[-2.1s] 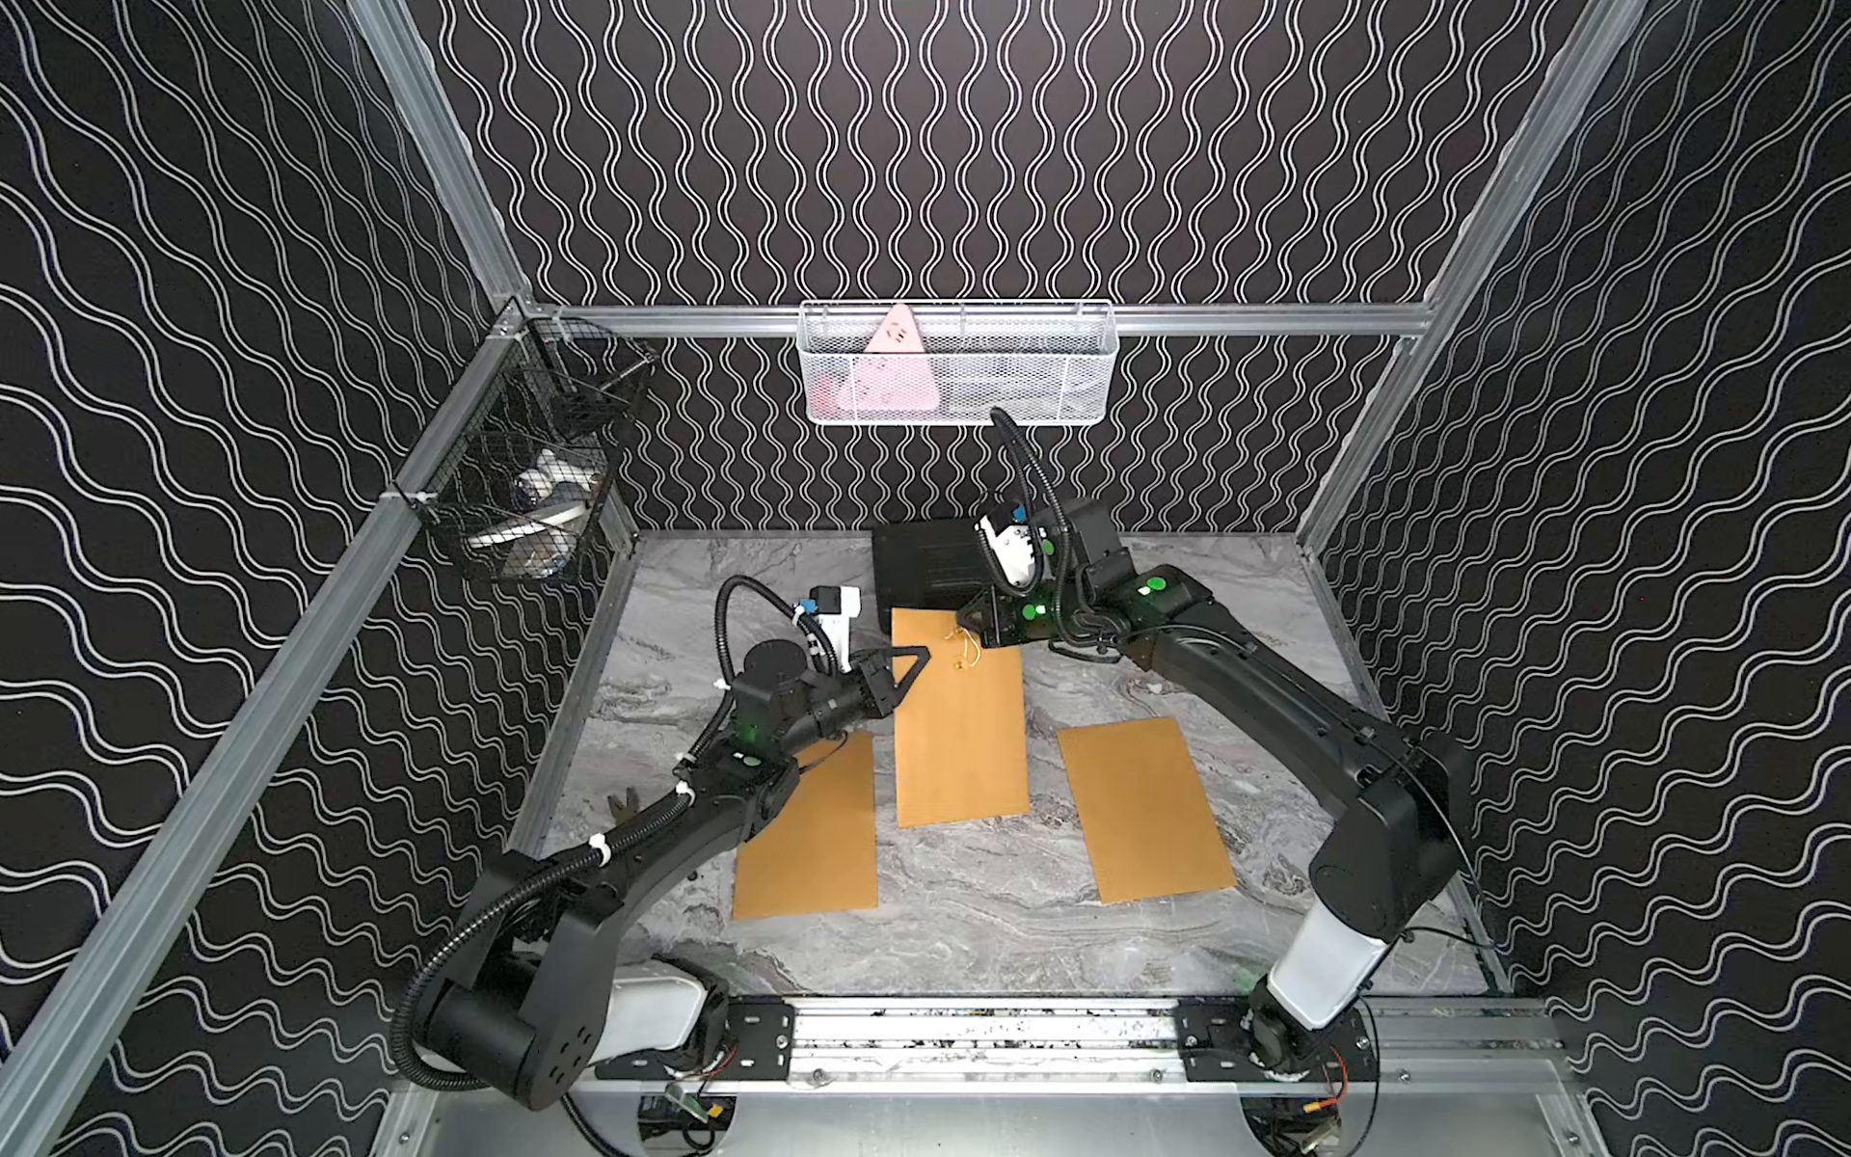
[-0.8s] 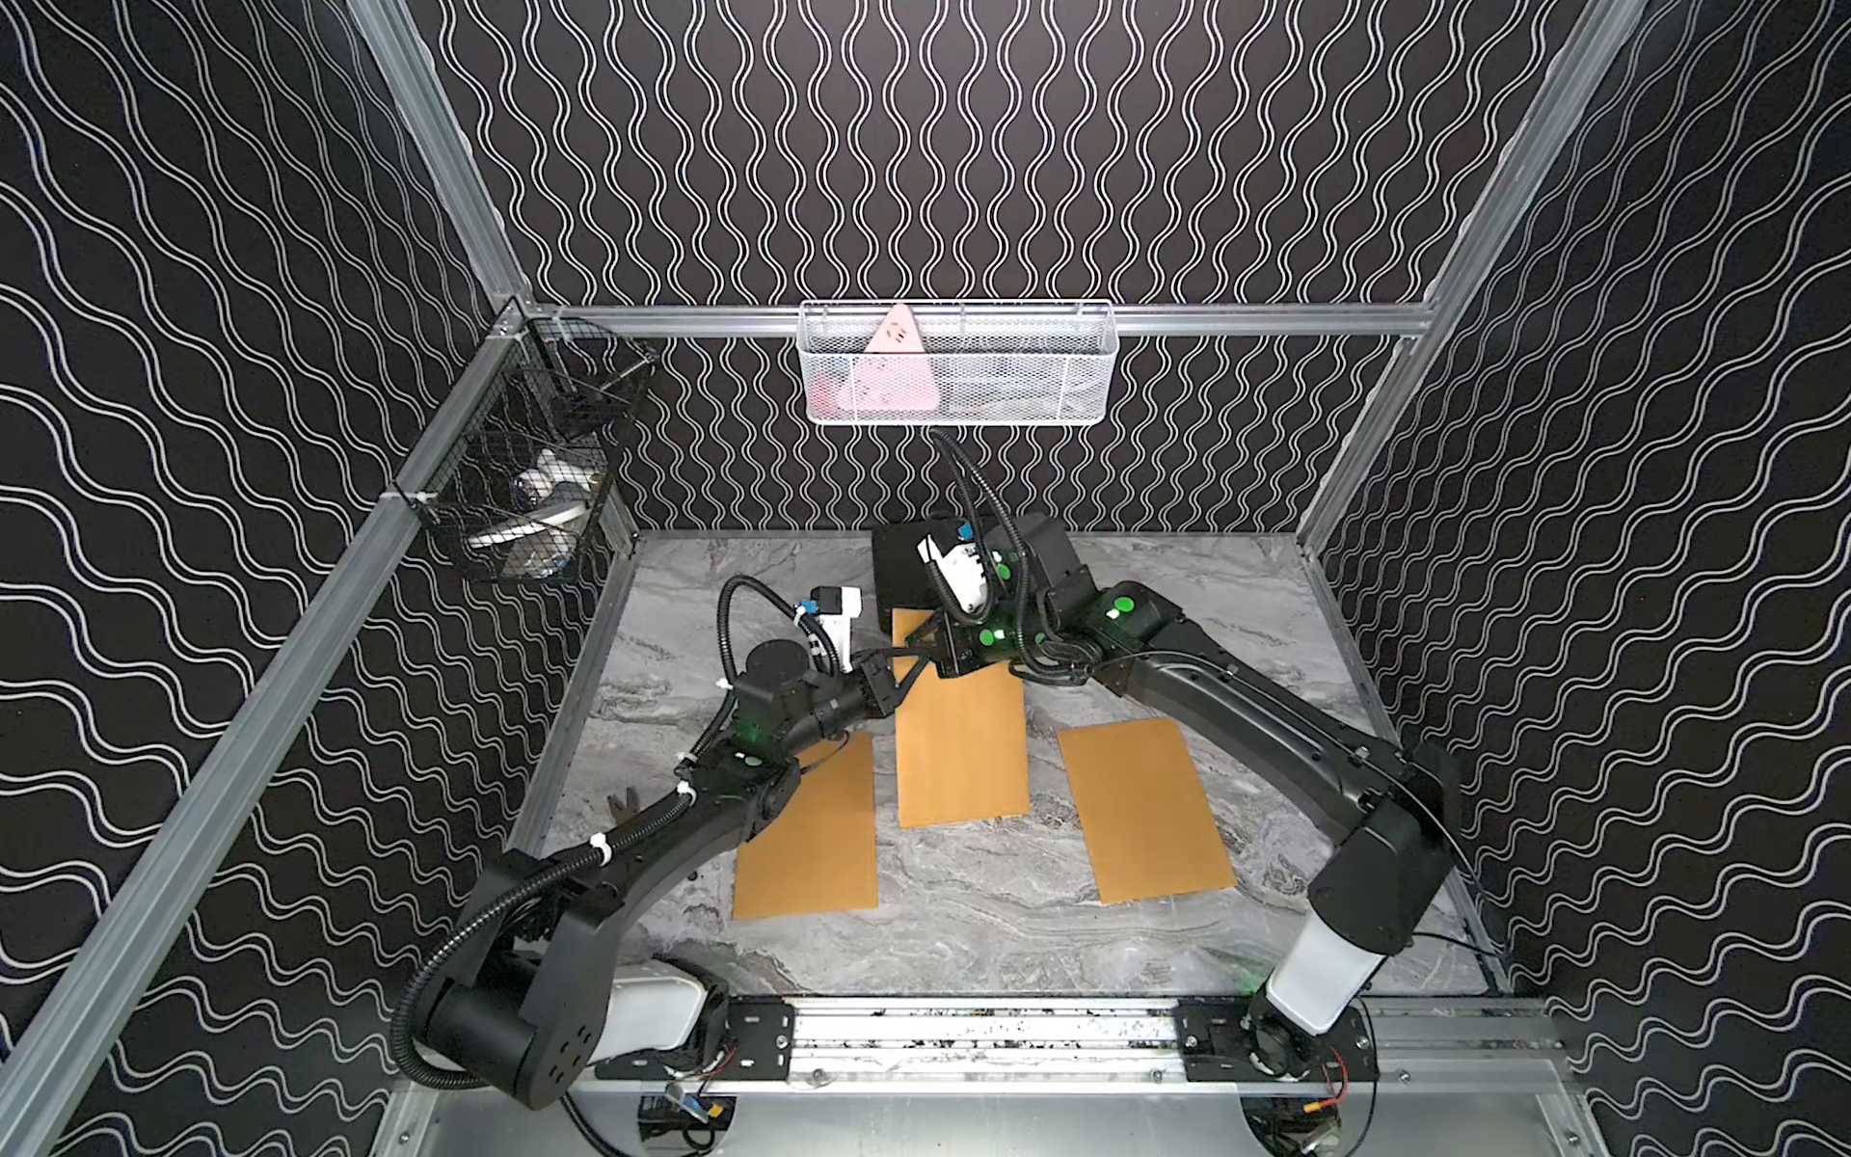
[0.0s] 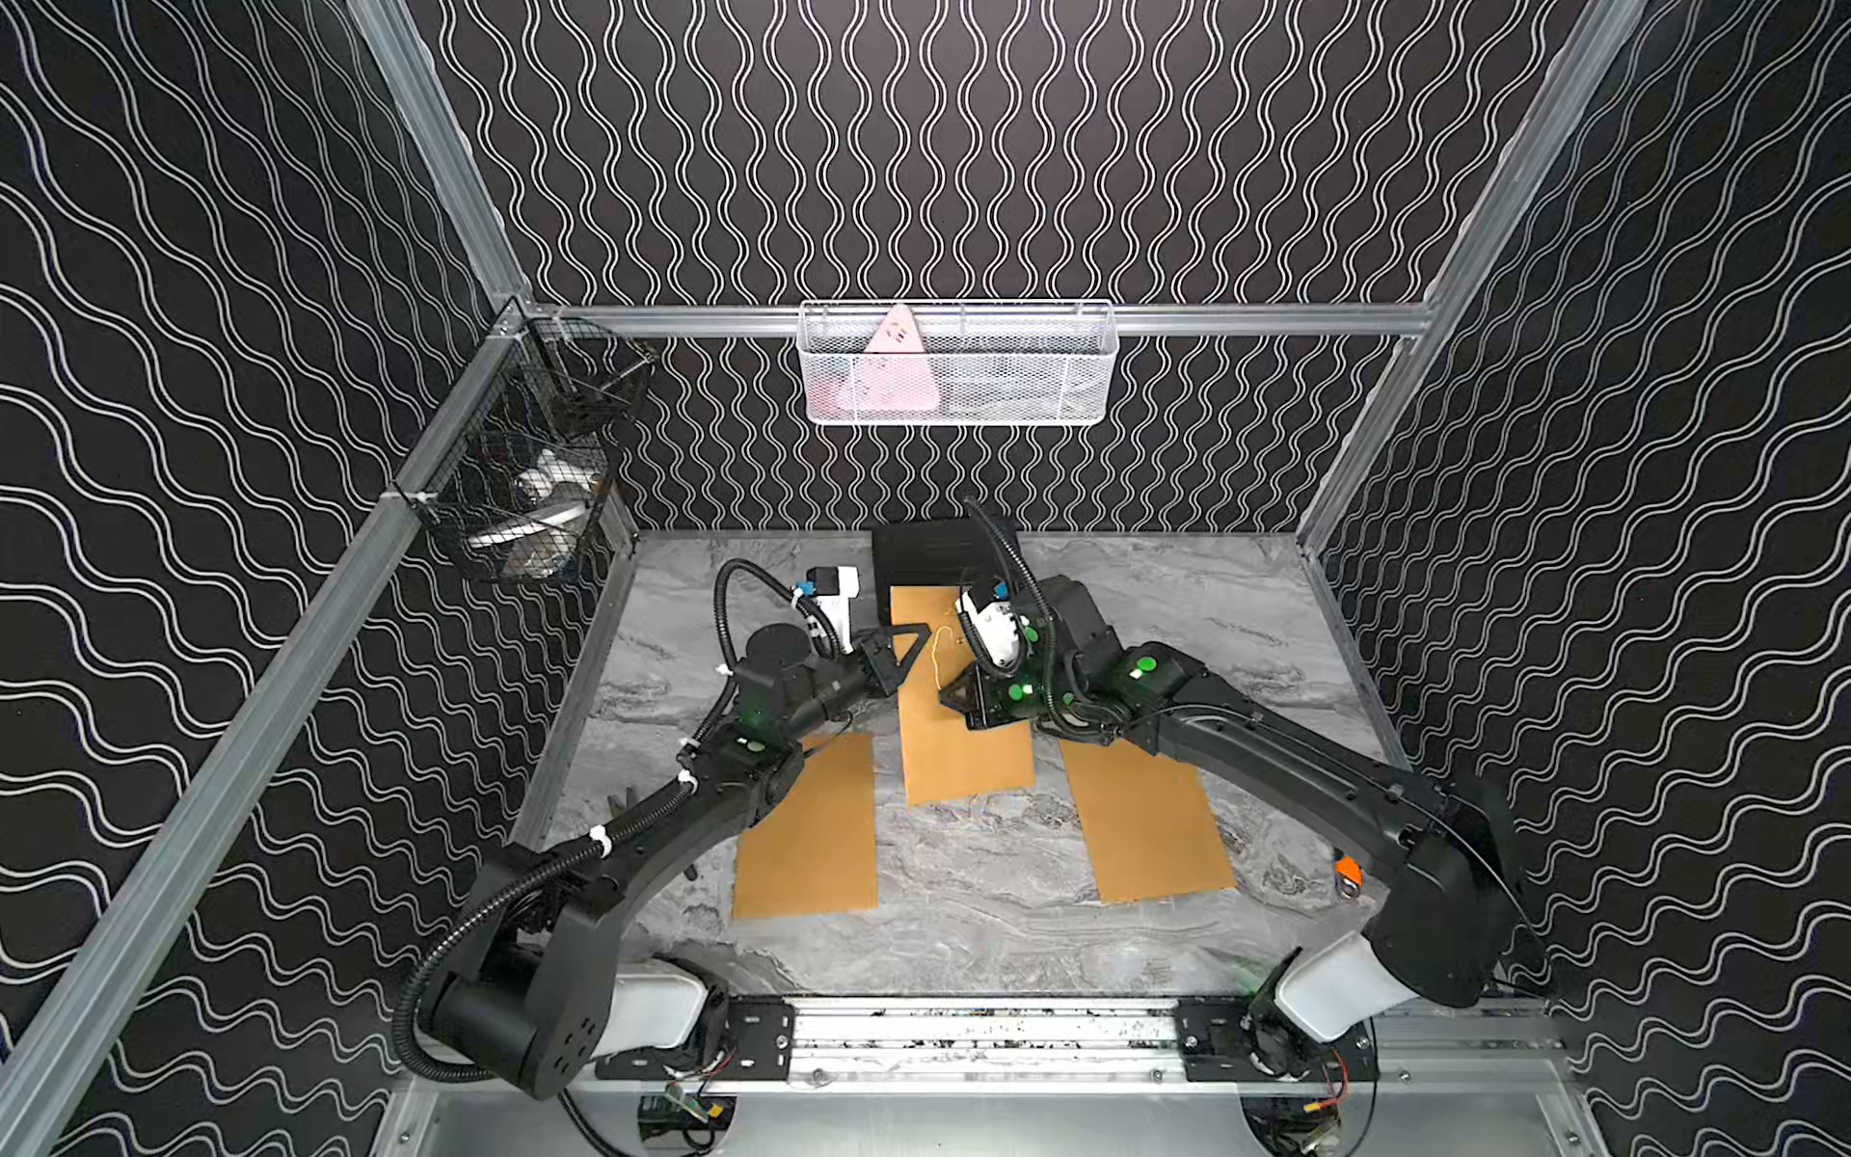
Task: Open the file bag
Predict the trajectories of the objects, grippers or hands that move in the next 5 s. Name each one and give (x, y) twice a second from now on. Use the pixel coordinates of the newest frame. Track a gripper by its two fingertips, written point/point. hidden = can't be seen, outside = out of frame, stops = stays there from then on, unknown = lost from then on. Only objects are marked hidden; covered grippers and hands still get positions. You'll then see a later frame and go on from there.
robot's right gripper: (941, 696)/(941, 696) (952, 716)/(953, 716) (971, 717)/(972, 717) (1008, 704)/(1009, 704) (1039, 659)/(1040, 659) (1039, 620)/(1039, 620) (1022, 590)/(1023, 590) (969, 587)/(969, 587) (923, 587)/(924, 587) (886, 589)/(887, 589) (904, 622)/(905, 622)

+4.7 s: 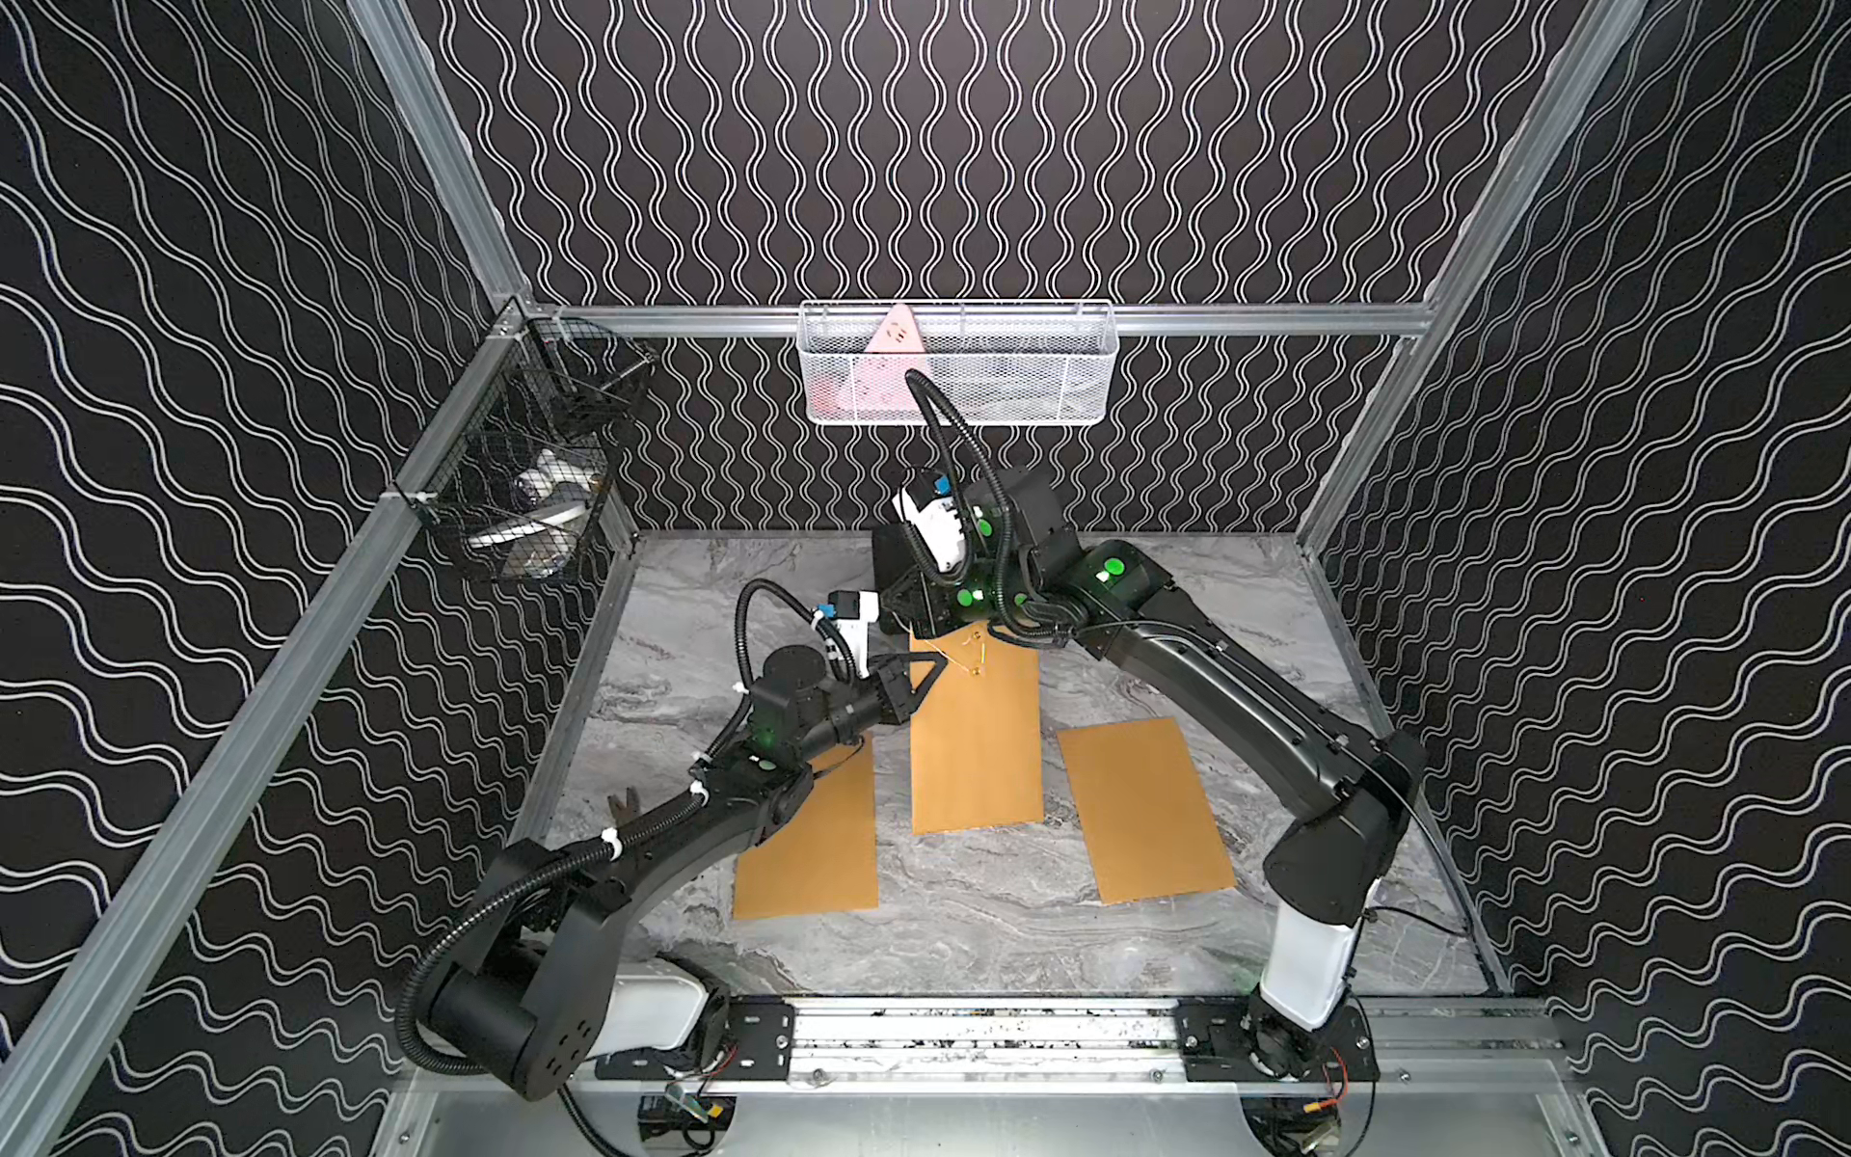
brown string-tie file bag: (975, 723) (970, 700) (959, 680) (947, 665) (938, 658) (933, 655) (931, 654) (929, 668) (938, 692) (952, 714) (966, 732)
robot's left gripper: (944, 659)/(945, 658) (936, 636)/(937, 636) (924, 615)/(925, 615) (914, 604)/(915, 603) (901, 597)/(902, 597) (894, 594)/(895, 594) (891, 590)/(891, 590) (891, 606)/(891, 606) (896, 631)/(897, 631) (922, 654)/(923, 654) (938, 668)/(938, 668)
robot's right gripper: (883, 599)/(884, 599) (919, 636)/(920, 635) (939, 670)/(940, 670) (955, 698)/(956, 698) (972, 724)/(972, 723) (993, 730)/(993, 730) (1029, 717)/(1029, 717) (1061, 666)/(1062, 666) (1039, 616)/(1040, 616) (1018, 589)/(1019, 589) (985, 574)/(986, 574)

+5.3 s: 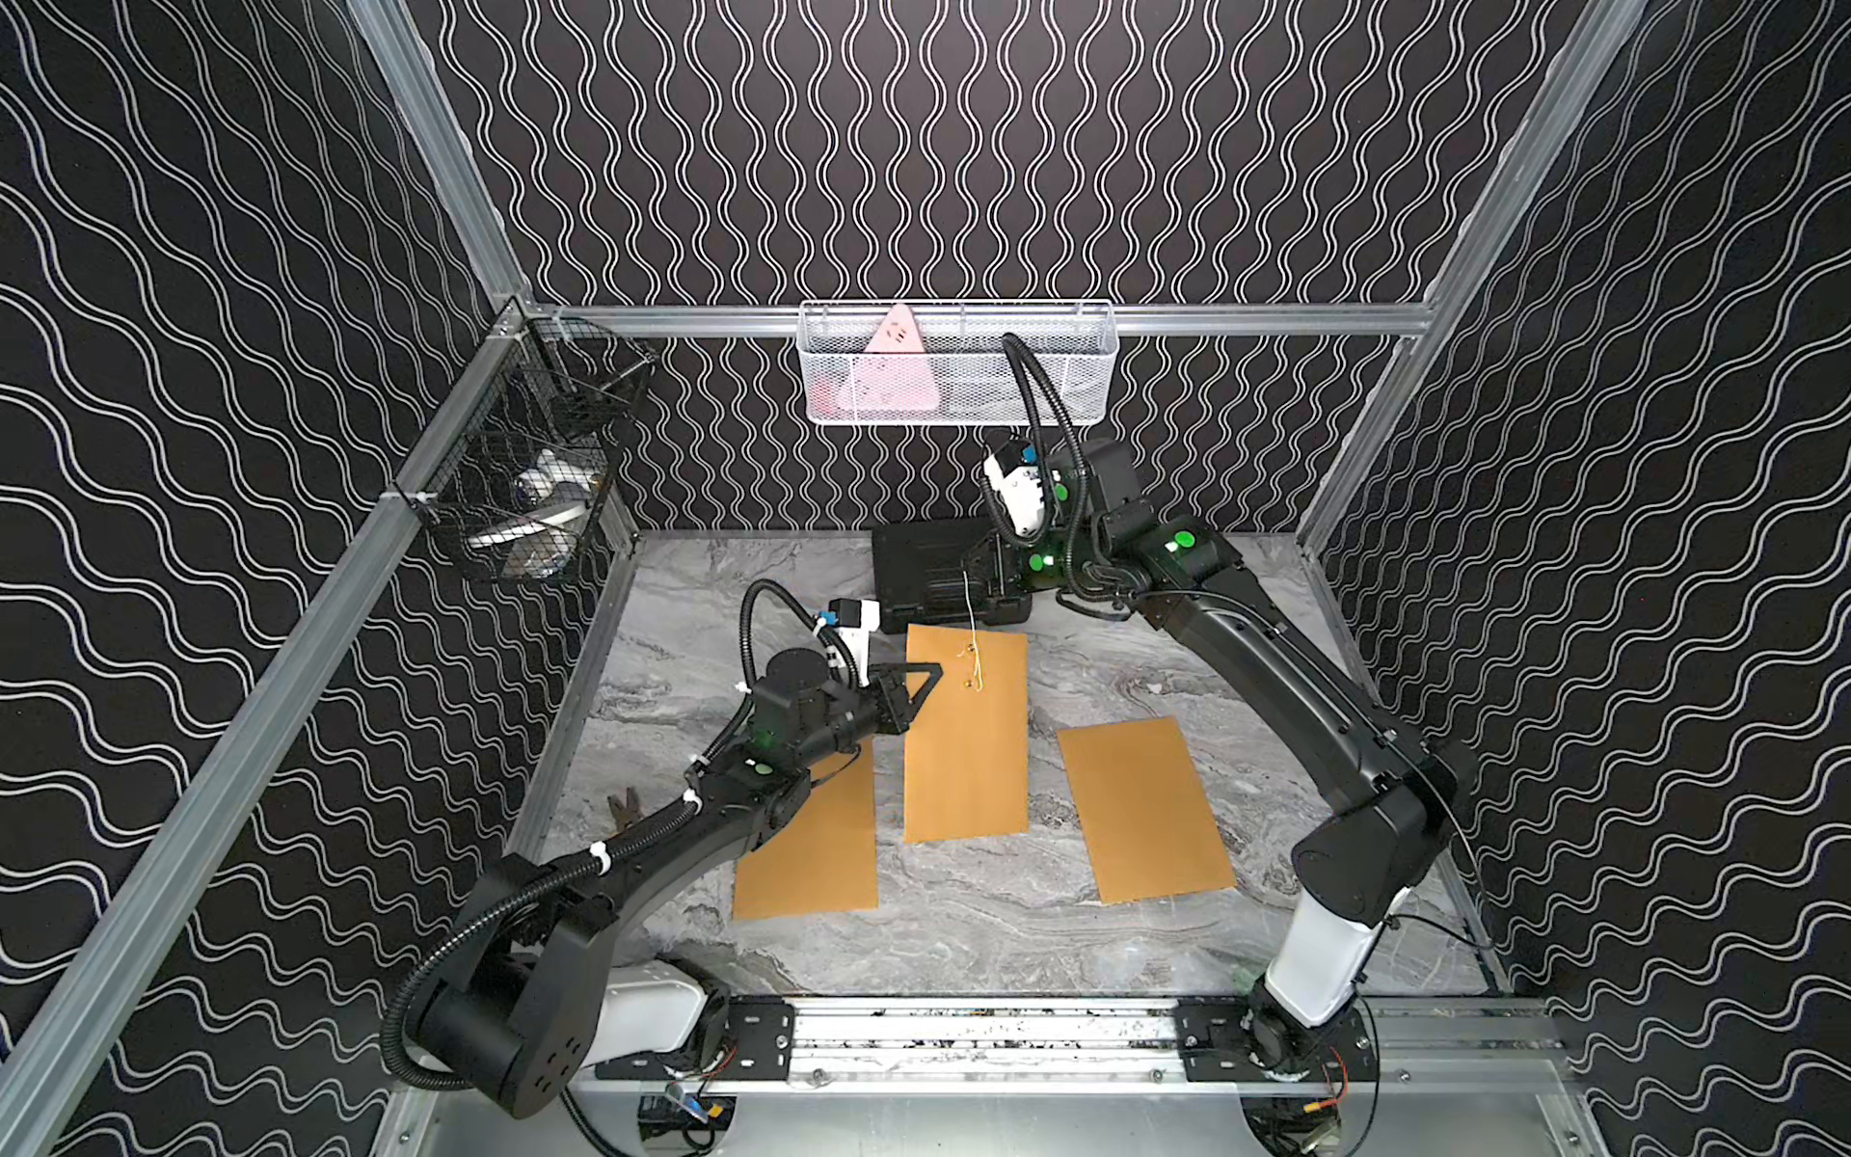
brown string-tie file bag: (966, 735) (966, 735) (968, 733) (971, 727) (970, 702) (959, 676) (943, 654) (926, 633) (920, 635) (920, 651) (934, 671)
robot's left gripper: (939, 670)/(940, 670) (940, 671)/(941, 671) (942, 670)/(943, 670) (942, 666)/(942, 666) (943, 650)/(944, 650) (919, 606)/(920, 606) (895, 580)/(896, 580) (879, 568)/(880, 567) (876, 571)/(877, 571) (879, 592)/(879, 592) (885, 597)/(886, 597)
robot's right gripper: (963, 563)/(964, 563) (919, 569)/(920, 569) (884, 578)/(885, 577) (881, 592)/(882, 592) (893, 601)/(894, 601) (932, 647)/(933, 646) (970, 719)/(971, 719) (1011, 740)/(1012, 740) (1046, 729)/(1047, 729) (1078, 702)/(1109, 705) (1130, 691)/(1174, 704)

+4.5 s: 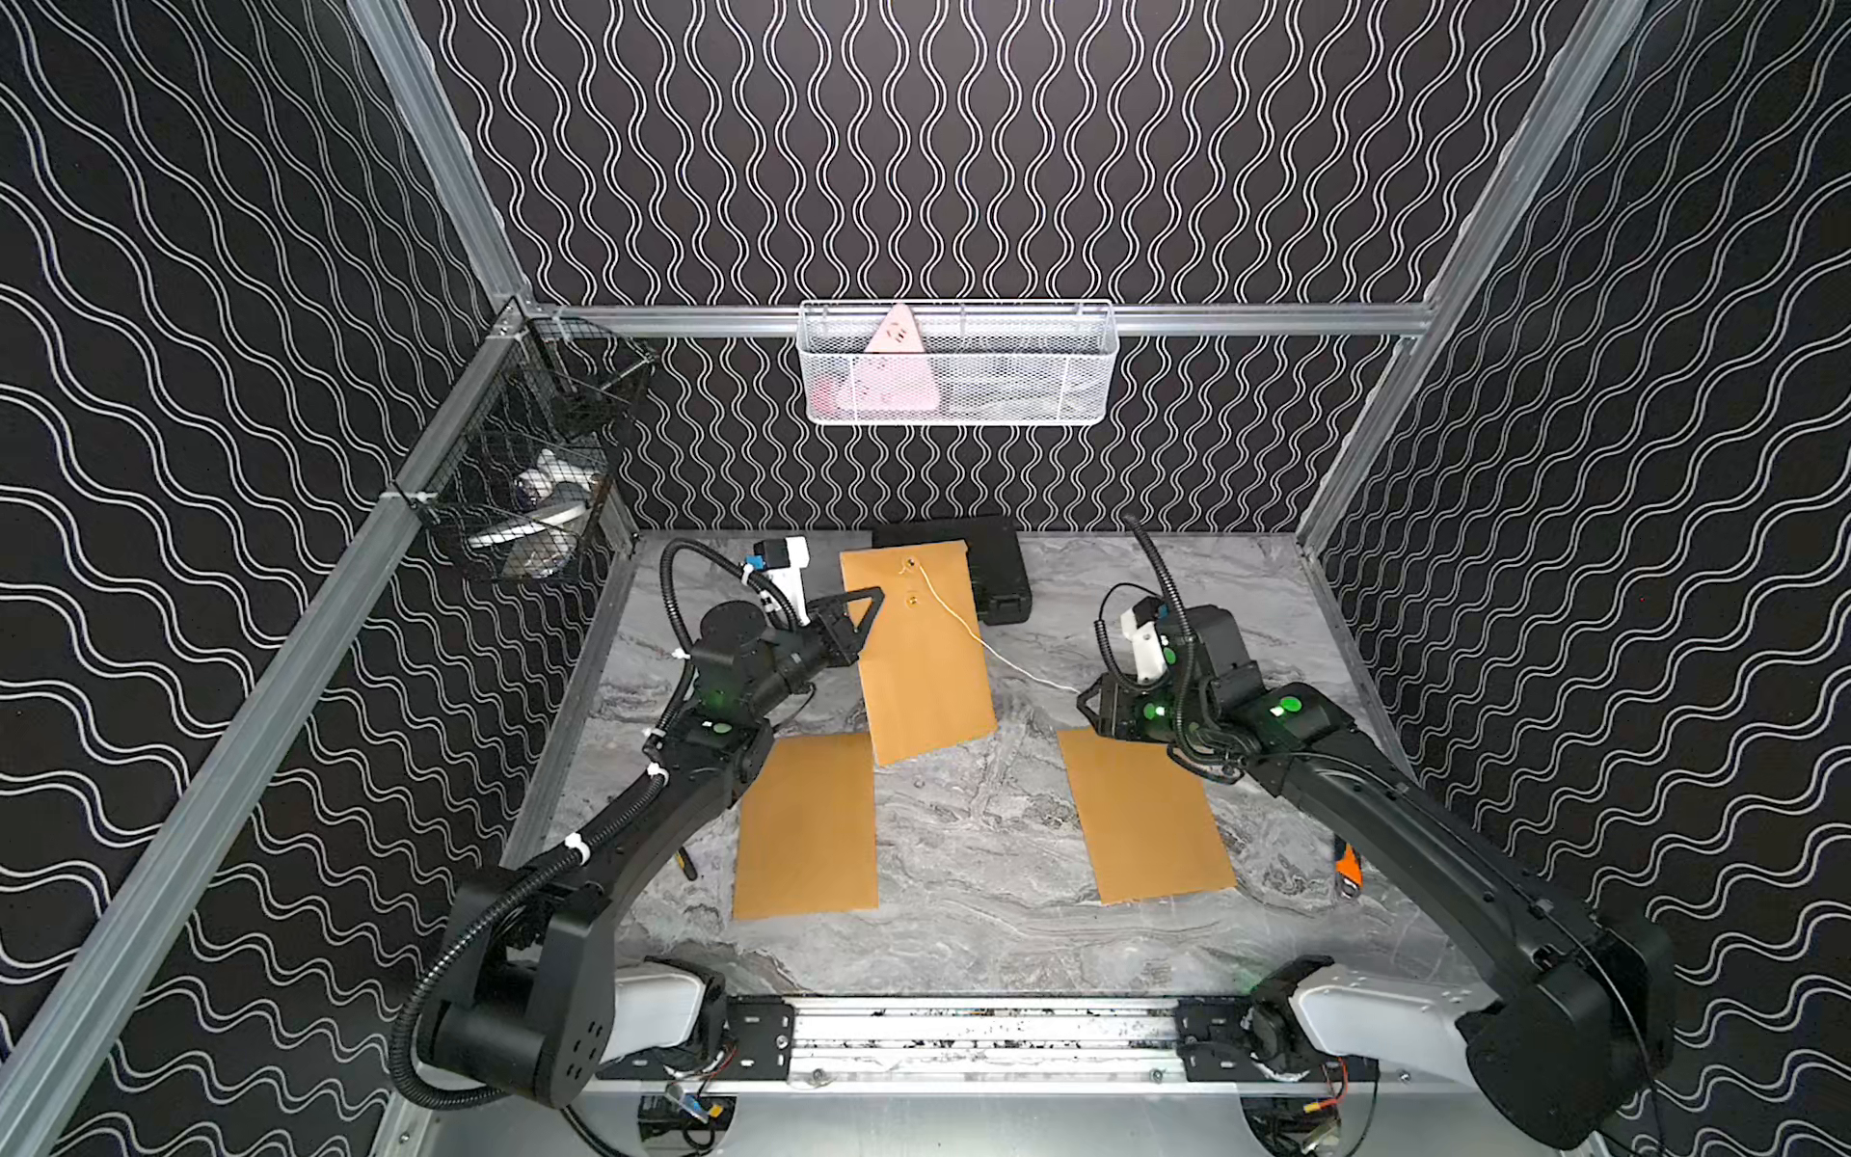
brown string-tie file bag: (920, 651) (934, 671) (949, 692) (963, 710) (973, 716) (977, 720) (978, 718) stops
robot's left gripper: (879, 592)/(879, 592) (885, 597)/(886, 597) (926, 633)/(927, 633) (943, 647)/(944, 647) (949, 651)/(949, 651) (952, 657)/(952, 657) stops
robot's right gripper: (1078, 702)/(1109, 705) (1130, 691)/(1174, 704) (1086, 672)/(1119, 682) (1031, 676)/(1059, 684) (1011, 661)/(1036, 671) (1010, 635)/(1033, 646) (1013, 613)/(1031, 625) (1013, 602)/(1031, 612) (1027, 602)/(1033, 604) (1031, 607)/(1031, 607) (1036, 622)/(1040, 623)

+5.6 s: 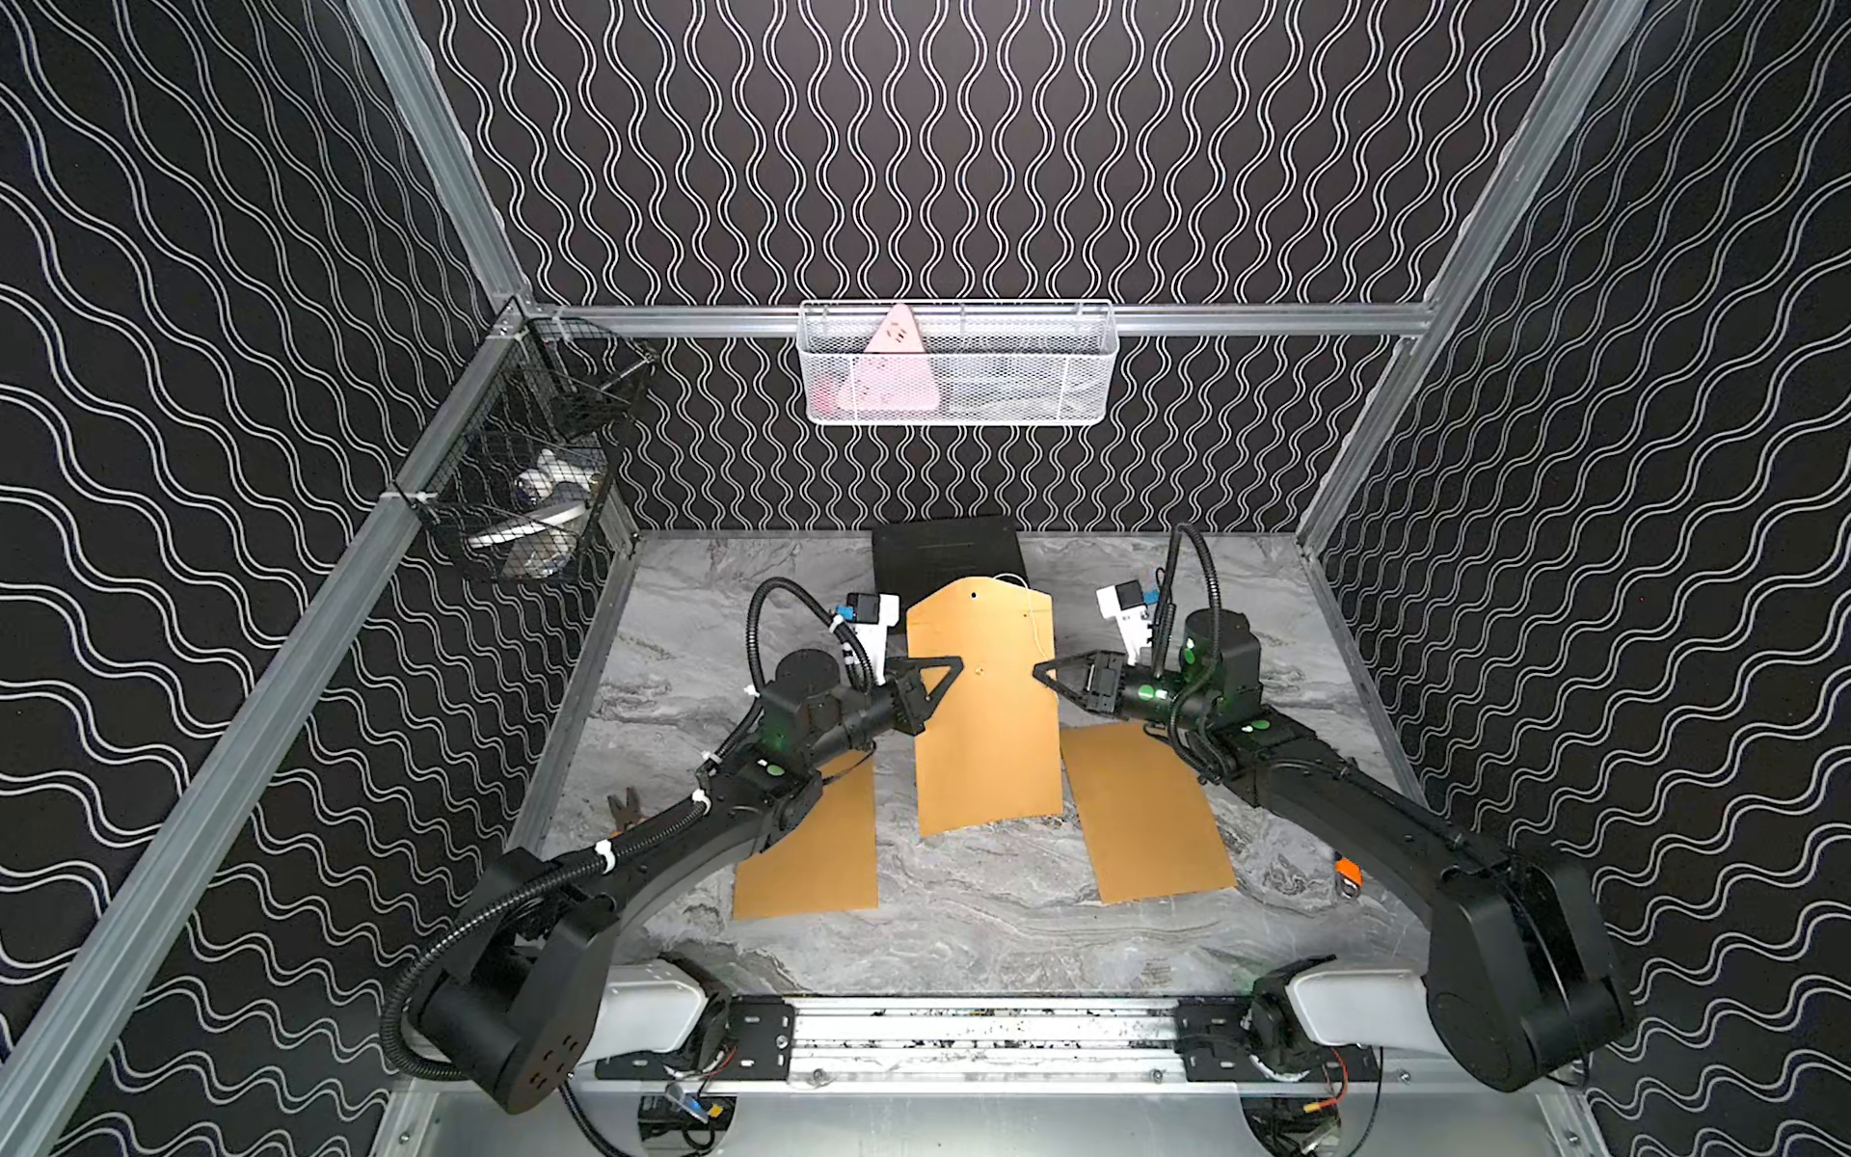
brown string-tie file bag: (986, 706) (986, 730) (991, 771) (998, 816) (983, 804) (978, 807) stops
robot's left gripper: (959, 661)/(959, 661) (912, 659)/(931, 659) (868, 686)/(892, 684) (858, 697)/(884, 695) (858, 702)/(884, 699) (858, 702)/(884, 699) (858, 704)/(884, 701) (857, 705)/(882, 702) (857, 704)/(882, 701) (878, 721)/(905, 717) (986, 748)/(1021, 752)
robot's right gripper: (1033, 671)/(1036, 672) (1033, 681)/(1034, 681) (1047, 735)/(1047, 735) (1036, 767)/(1037, 767) (1032, 762)/(1033, 763) (1025, 765)/(1026, 765) (1018, 770)/(1020, 772) (1021, 768)/(1030, 774) (1024, 766)/(1037, 774) (1049, 745)/(1073, 757) (1136, 725)/(1180, 752)

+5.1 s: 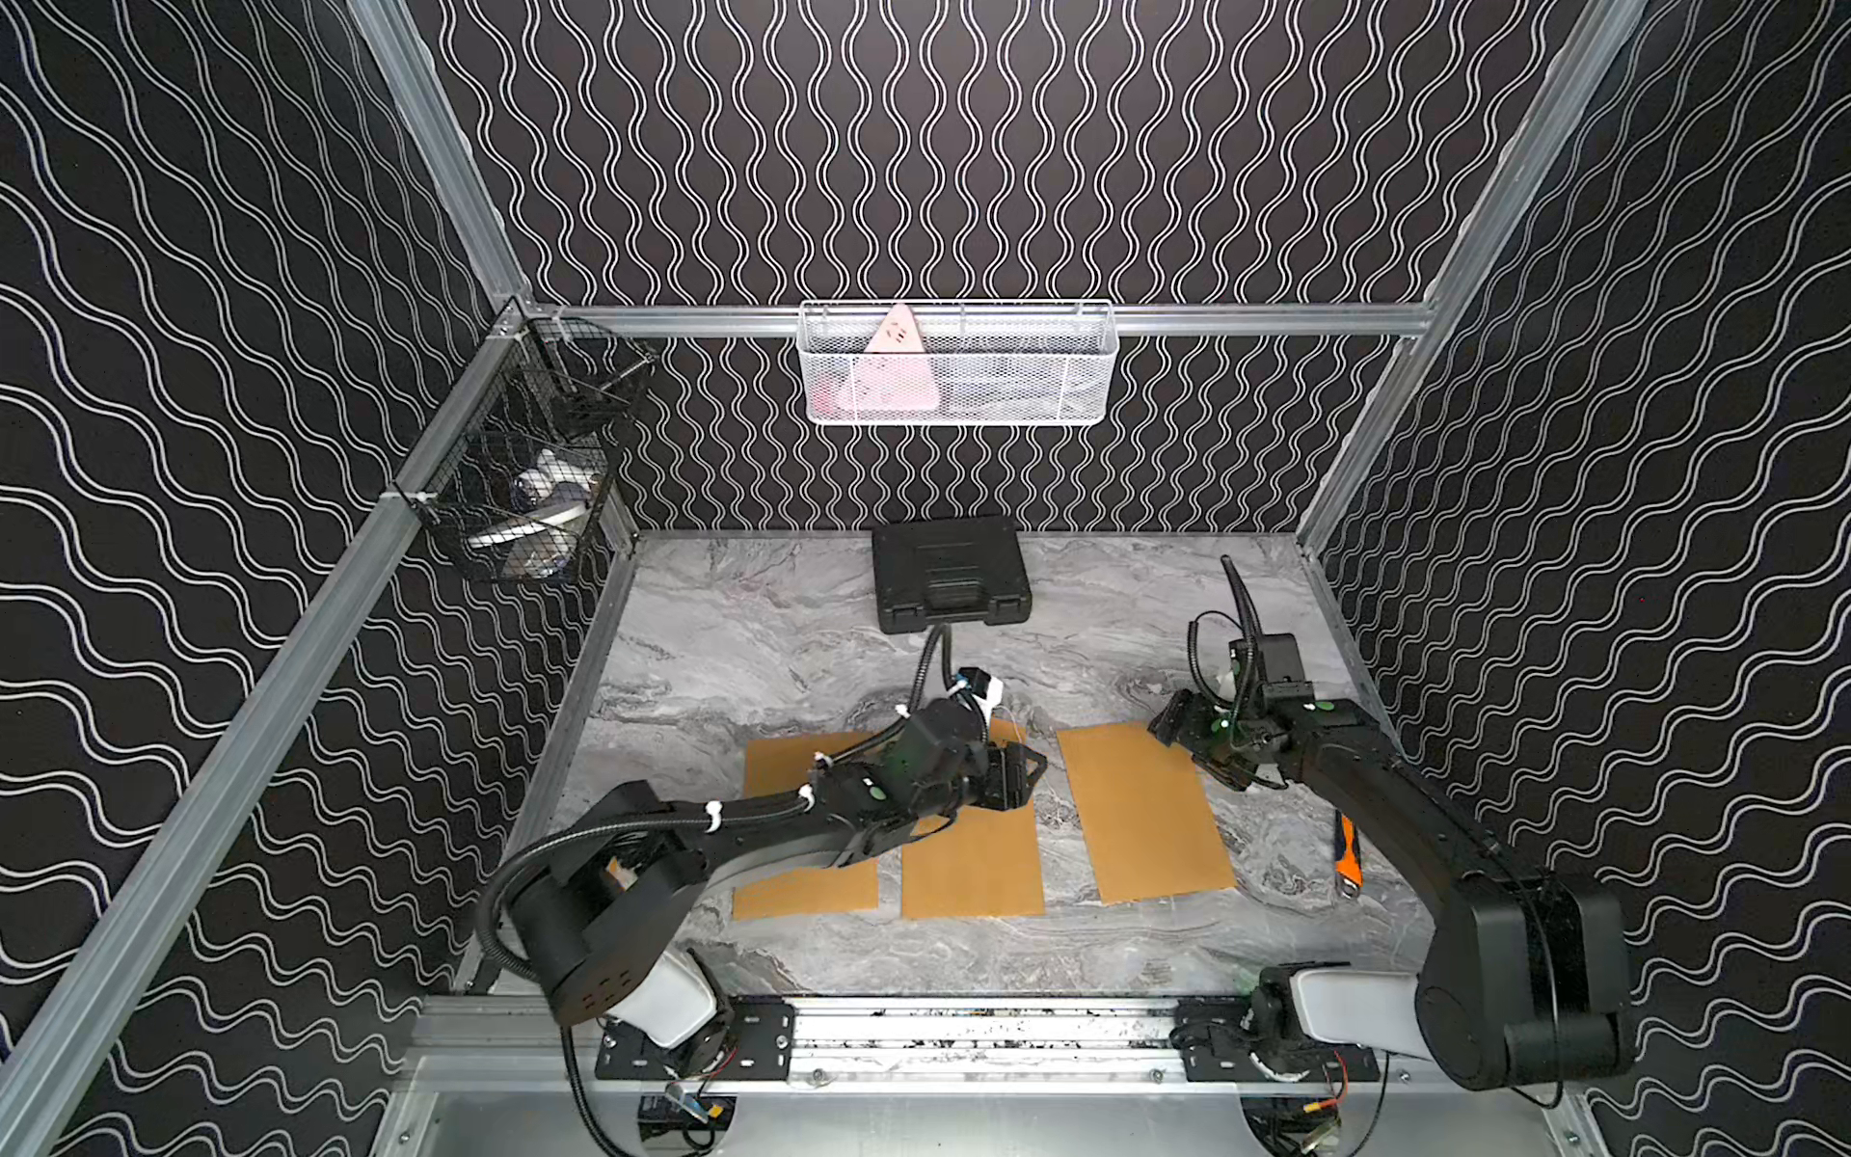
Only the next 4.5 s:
plain brown file bag: (1145, 810) (1145, 810) (1145, 810) (1145, 809) (1144, 805) (1138, 795) (1137, 782) (1148, 757) (1133, 727) (1085, 709)
robot's left gripper: (1007, 758)/(1044, 762) (1053, 785)/(1092, 793) (1057, 795)/(1097, 804) (1065, 791)/(1103, 799) (1070, 784)/(1108, 792) (1069, 782)/(1106, 790) (1065, 781)/(1105, 788) (1069, 724)/(1117, 729) (1013, 706)/(1055, 703) (1009, 688)/(1039, 677)
robot's right gripper: (1150, 728)/(1195, 758) (1173, 762)/(1217, 798) (1168, 771)/(1211, 808) (1166, 766)/(1208, 804) (1165, 757)/(1205, 793) (1160, 737)/(1191, 769) (1176, 752)/(1178, 753) (1194, 722)/(1195, 722) (1187, 691)/(1188, 692) (1113, 669)/(1114, 670)

